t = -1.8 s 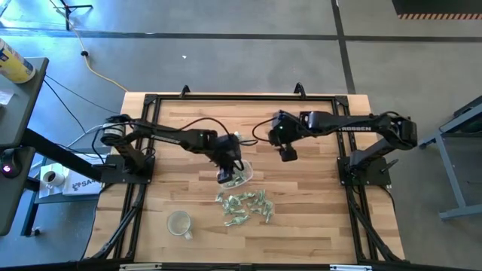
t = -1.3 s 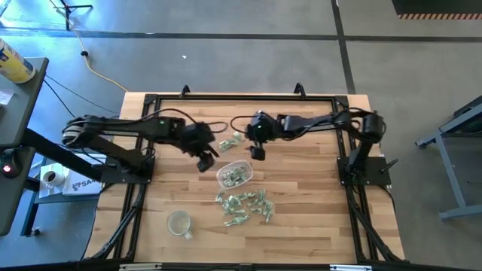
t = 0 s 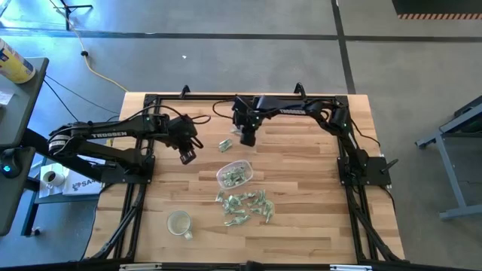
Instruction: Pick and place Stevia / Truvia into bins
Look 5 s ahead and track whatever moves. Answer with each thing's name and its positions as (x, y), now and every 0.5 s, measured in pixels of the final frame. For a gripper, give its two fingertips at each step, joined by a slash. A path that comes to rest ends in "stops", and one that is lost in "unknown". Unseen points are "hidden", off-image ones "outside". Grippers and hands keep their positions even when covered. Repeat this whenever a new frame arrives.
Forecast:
robot's left gripper: (192, 144)/(194, 149) (195, 143)/(197, 147) (195, 142)/(197, 146) (195, 142)/(197, 146) (196, 141)/(198, 146) (200, 139)/(202, 143) (228, 124)/(229, 125) (241, 132)/(242, 134) (242, 117)/(242, 117) (237, 128)/(238, 129) (241, 126)/(241, 127)
robot's right gripper: (245, 134)/(246, 131) (245, 124)/(246, 119) (238, 126)/(240, 119) (246, 126)/(247, 122) (243, 124)/(247, 116) (249, 125)/(251, 118) (266, 124)/(267, 117) (274, 111)/(276, 104) stops

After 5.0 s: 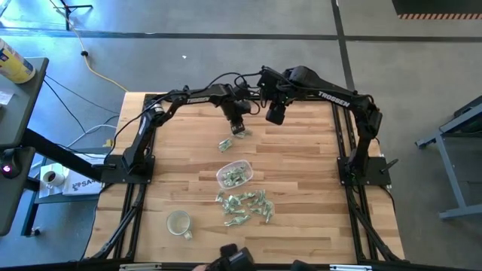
robot's left gripper: (241, 126)/(241, 127) (239, 119)/(239, 120) (234, 130)/(234, 130) (242, 133)/(242, 133) (223, 125)/(223, 125) (205, 119)/(206, 120) (203, 116)/(203, 117) stops
robot's right gripper: (276, 108)/(279, 101) (277, 108)/(279, 102) (277, 108)/(280, 101) (275, 109)/(277, 103) (266, 108)/(268, 101) (252, 131)/(253, 123) (251, 132)/(254, 124) (250, 133)/(251, 126) (252, 136)/(253, 128) (251, 136)/(251, 131) (254, 130)/(254, 130)

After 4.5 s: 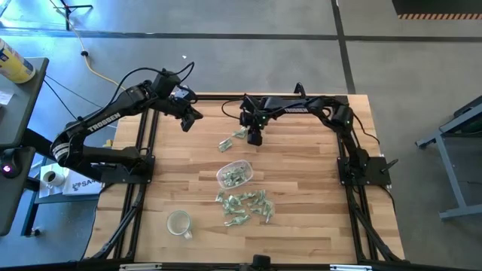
green sweetener packet 1: (243, 132) hidden hidden hidden hidden hidden (238, 172) stops
robot's left gripper: (202, 116)/(203, 117) (202, 115)/(203, 117) (202, 115)/(202, 116) (207, 127)/(208, 128) (199, 130)/(200, 131) (196, 128)/(197, 130) (197, 130)/(197, 131) (197, 129)/(198, 131) (198, 129)/(199, 130) (194, 131)/(195, 132) (191, 127)/(192, 128)
robot's right gripper: (251, 136)/(251, 131) (254, 130)/(254, 130) (249, 144)/(249, 144) (245, 169)/(245, 167) (244, 154)/(244, 142) (239, 137)/(242, 127) (242, 139)/(244, 130) (244, 137)/(245, 134) (232, 131)/(232, 131) (236, 132)/(236, 132) (247, 131)/(247, 131)

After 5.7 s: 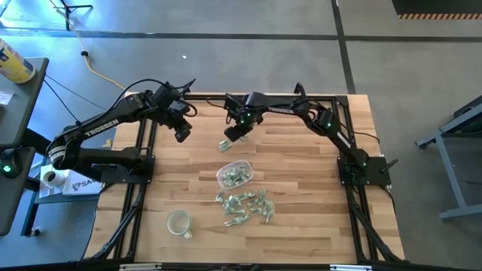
green sweetener packet 2: (242, 137) (252, 136) (261, 135) hidden hidden hidden (242, 157) (237, 170) stops
robot's left gripper: (191, 126)/(192, 128) (191, 126)/(191, 127) (191, 125)/(191, 126) (187, 126)/(188, 128) (187, 125)/(188, 126) (187, 125)/(188, 126) (187, 126)/(188, 127) (189, 127)/(190, 128) (195, 130)/(195, 131) (215, 130)/(217, 135) (222, 136)/(226, 140)
robot's right gripper: (240, 136)/(240, 136) (252, 136)/(252, 136) (261, 132)/(262, 130) (259, 141)/(262, 130) (261, 142)/(264, 135) (255, 139)/(255, 138) (242, 165)/(242, 164) (243, 168)/(241, 159) (240, 147)/(240, 145) (271, 154)/(270, 143) (288, 150)/(290, 138)

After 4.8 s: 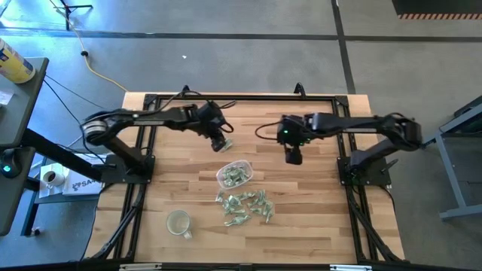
green sweetener packet 3: (224, 146) (224, 146) hidden hidden hidden (234, 172) (234, 172) (234, 172) (234, 172) (234, 172) hidden
robot's left gripper: (222, 132)/(226, 139) (223, 138)/(225, 142) (225, 140)/(227, 144) (225, 134)/(226, 135) (237, 154)/(237, 154) (230, 164)/(233, 172) (230, 131)/(231, 139) (230, 131)/(228, 138) (231, 136)/(229, 143) (226, 143)/(226, 144) (237, 174)/(237, 175)
robot's right gripper: (285, 150)/(286, 139) (287, 149)/(289, 138) (287, 148)/(290, 136) (287, 147)/(290, 136) (285, 147)/(287, 136) (283, 153)/(285, 141) (285, 149)/(286, 138) (283, 140)/(286, 130) (282, 137)/(287, 127) (283, 138)/(287, 128) (280, 146)/(281, 135)

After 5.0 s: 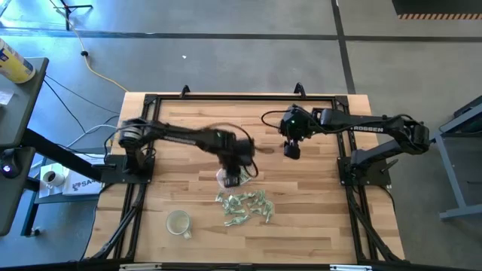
green sweetener packet 5: (267, 207) (267, 207) (267, 207) (266, 207) (258, 202) (244, 180) (235, 172) stops
robot's left gripper: (237, 174)/(237, 175) (221, 168)/(223, 177) (213, 197)/(216, 204) (206, 212)/(209, 218) (205, 210)/(208, 215) (204, 208)/(208, 214) (202, 209)/(206, 214) (218, 194)/(224, 197) (216, 192)/(224, 197) (216, 193)/(222, 198) (211, 186)/(212, 186)
robot's right gripper: (280, 146)/(281, 135) (278, 193)/(274, 180) (274, 211)/(272, 202) (269, 207)/(267, 200) (262, 210)/(261, 207) (244, 192)/(244, 192) (239, 177)/(239, 170) (263, 171)/(264, 156) (274, 174)/(279, 160) (272, 171)/(278, 157) (271, 163)/(276, 149)

